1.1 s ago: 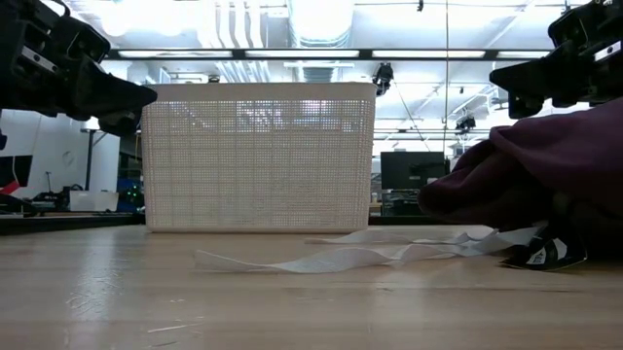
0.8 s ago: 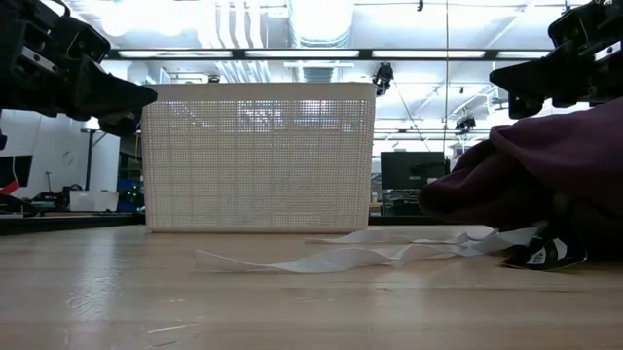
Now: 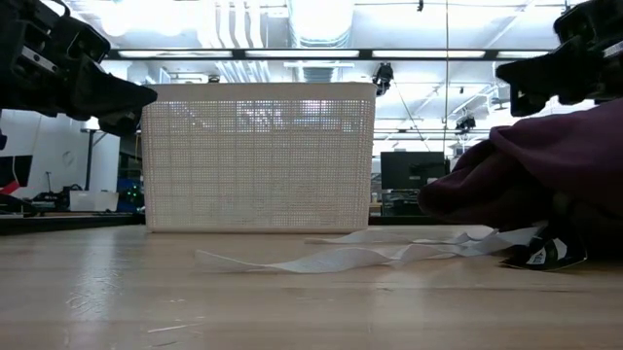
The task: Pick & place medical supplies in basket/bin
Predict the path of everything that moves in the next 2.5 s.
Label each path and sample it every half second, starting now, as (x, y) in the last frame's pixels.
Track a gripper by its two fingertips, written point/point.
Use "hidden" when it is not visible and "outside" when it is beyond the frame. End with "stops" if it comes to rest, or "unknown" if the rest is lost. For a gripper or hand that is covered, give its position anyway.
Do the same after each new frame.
robot's right gripper: (493, 74)/(493, 74) (508, 63)/(508, 64) stops

